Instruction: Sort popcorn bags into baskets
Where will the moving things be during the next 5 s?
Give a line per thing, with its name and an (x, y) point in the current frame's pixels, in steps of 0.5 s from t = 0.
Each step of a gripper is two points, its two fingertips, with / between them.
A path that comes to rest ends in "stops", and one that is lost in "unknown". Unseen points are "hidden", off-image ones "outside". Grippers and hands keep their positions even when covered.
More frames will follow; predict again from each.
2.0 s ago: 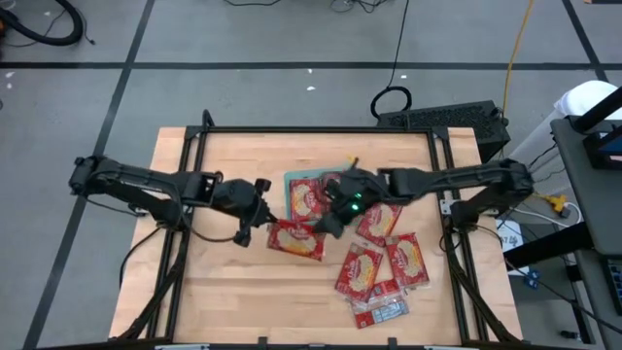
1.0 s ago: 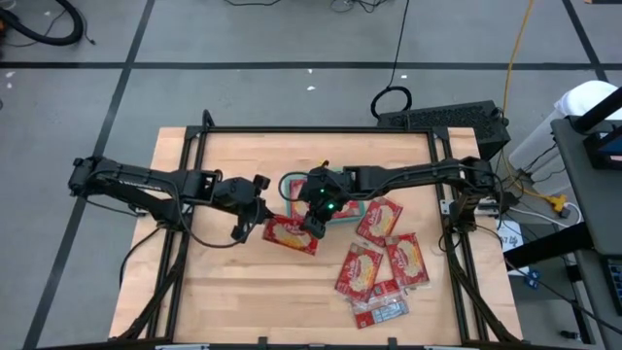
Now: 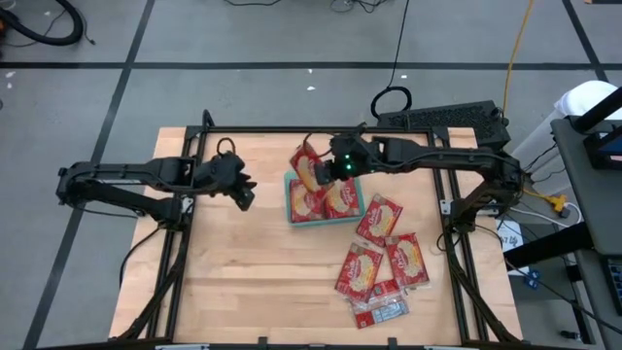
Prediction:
red popcorn bag: (309, 169) (304, 169) (305, 182) (305, 193) (307, 196) stops
robot's left gripper: (251, 178)/(256, 184) (250, 184)/(253, 188) (261, 189)/(264, 193) (270, 193)/(274, 197) (270, 192)/(274, 196) (269, 193)/(273, 197) (268, 193)/(272, 197) (268, 193)/(272, 197) (268, 198)/(272, 202) stops
robot's right gripper: (319, 173)/(319, 173) (311, 177)/(312, 177) (315, 191)/(315, 191) (312, 198)/(312, 198) (310, 198)/(314, 200) (311, 196)/(317, 196) (317, 189)/(323, 188) (309, 186)/(309, 186) (306, 195)/(306, 195) (296, 194)/(296, 194) (322, 182)/(322, 182)

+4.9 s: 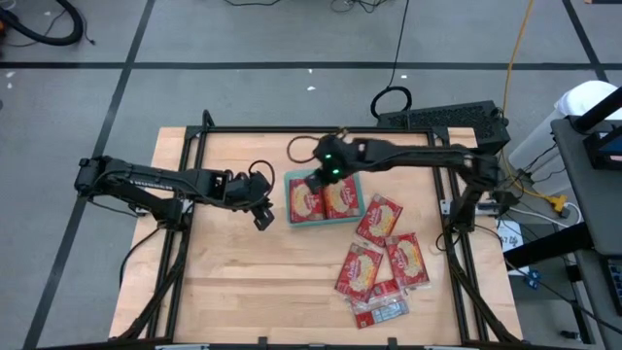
red popcorn bag: (359, 271) (359, 271) (359, 271) (359, 271) (359, 271) (359, 271) (356, 270) (353, 268) (349, 266) (339, 258) (327, 249)
robot's left gripper: (269, 200)/(272, 204) (262, 201)/(265, 205) (275, 218)/(278, 221) (307, 242)/(310, 246) (339, 256)/(341, 261) (347, 260)/(350, 265) (343, 254)/(345, 258) (326, 237)/(329, 241) (319, 242)/(326, 253) (334, 250)/(337, 261) (339, 256)/(339, 258)
robot's right gripper: (310, 181)/(310, 181) (360, 199)/(361, 199) (377, 245)/(381, 243) (381, 263)/(388, 261) (376, 259)/(383, 258) (373, 255)/(380, 254) (367, 257)/(370, 257) (361, 253)/(361, 253) (363, 248)/(363, 248) stops

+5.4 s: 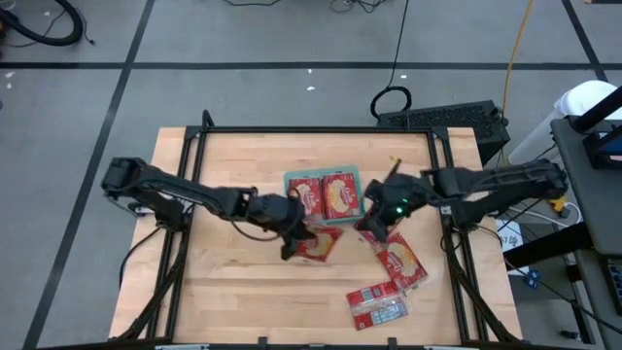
red popcorn bag: (318, 242) (300, 236) (297, 229) (305, 220) (328, 189) (319, 157) (311, 126) (306, 122) (304, 139) (310, 183) (312, 183)
robot's left gripper: (315, 236)/(315, 237) (297, 230)/(297, 231) (296, 223)/(296, 225) (295, 202)/(296, 210) (274, 187)/(283, 195) (300, 171)/(305, 179) (299, 137)/(299, 145) (291, 120)/(291, 121) (291, 144)/(291, 144) (299, 174)/(298, 175) (300, 173)/(300, 174)
robot's right gripper: (357, 228)/(357, 227) (313, 218)/(315, 208) (306, 225)/(308, 216) (313, 215)/(314, 214) (340, 185)/(340, 184) (355, 135)/(355, 135) (339, 126)/(339, 126) (327, 132)/(327, 131) (357, 154)/(360, 154) (331, 190)/(333, 187) (325, 189)/(326, 188)

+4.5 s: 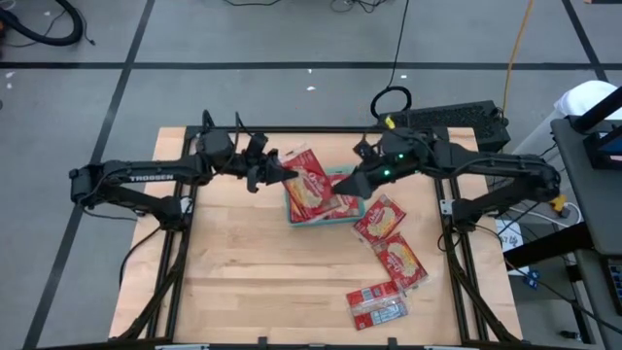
red popcorn bag: (310, 183) (312, 183) (329, 174) (343, 164) (342, 177) (341, 191) stops
robot's left gripper: (299, 174)/(298, 175) (300, 173)/(300, 174) (299, 152)/(300, 160) (297, 159)/(299, 166) (285, 174)/(287, 180) (281, 175)/(284, 182) (281, 174)/(283, 181) (280, 169)/(283, 175) (278, 176)/(283, 181) (291, 192)/(297, 196) (302, 206)/(308, 210)
robot's right gripper: (331, 190)/(333, 187) (325, 189)/(326, 188) (349, 178)/(349, 178) (353, 172)/(353, 172) (343, 190)/(343, 190) (349, 197)/(349, 198) (353, 196)/(356, 196) (346, 191)/(352, 191) (370, 193)/(374, 192) (390, 195)/(398, 191) (390, 209)/(398, 204)

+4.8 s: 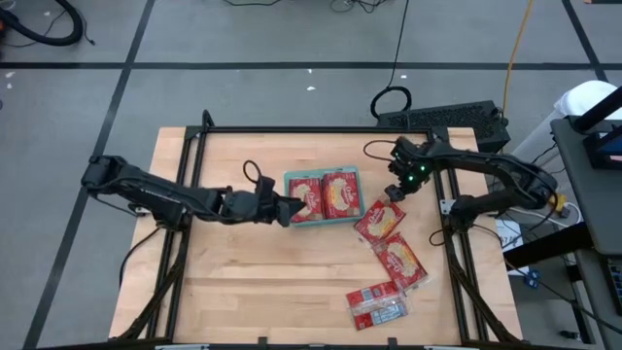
red popcorn bag: (379, 220) (376, 224) (374, 228) (371, 232) (369, 246) (369, 252) (369, 255) (357, 249) (327, 235) (295, 227) (292, 222)
robot's left gripper: (301, 200)/(306, 203) (302, 205)/(308, 209) (302, 198)/(308, 202) (304, 204)/(309, 210) (318, 191)/(324, 205) (359, 221)/(361, 236) (365, 240)/(365, 249) (355, 241)/(355, 241) (323, 224)/(323, 225) (292, 218)/(292, 219) (288, 212)/(287, 213)
robot's right gripper: (390, 201)/(399, 196) (392, 221)/(397, 218) (389, 228)/(389, 228) (381, 230)/(381, 230) (380, 246)/(380, 246) (382, 251)/(382, 251) (383, 251)/(383, 251) (379, 245)/(379, 245) (352, 228)/(354, 224) (305, 219)/(309, 211) (296, 215)/(296, 215)

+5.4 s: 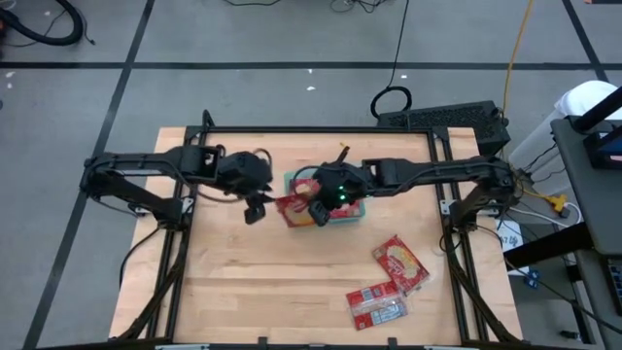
red popcorn bag: (300, 208) (308, 157) (289, 129) (298, 131) (301, 144) (303, 156) (305, 163) (311, 168) (317, 180) (313, 192) (305, 199)
robot's left gripper: (272, 190)/(274, 200) (273, 184)/(277, 191) (285, 153)/(284, 161) (286, 136)/(285, 139) (288, 133)/(288, 133) (290, 151)/(290, 151) (292, 162)/(292, 162) (291, 155)/(293, 158) (273, 177)/(281, 179) (270, 183)/(276, 186) (265, 190)/(270, 193)
robot's right gripper: (308, 205)/(308, 205) (322, 158)/(323, 158) (309, 136)/(309, 135) (318, 141)/(318, 141) (328, 157)/(330, 157) (336, 161)/(339, 160) (320, 171)/(321, 168) (325, 172)/(325, 171) (329, 181)/(329, 182) (318, 195)/(318, 195) (310, 202)/(310, 202)

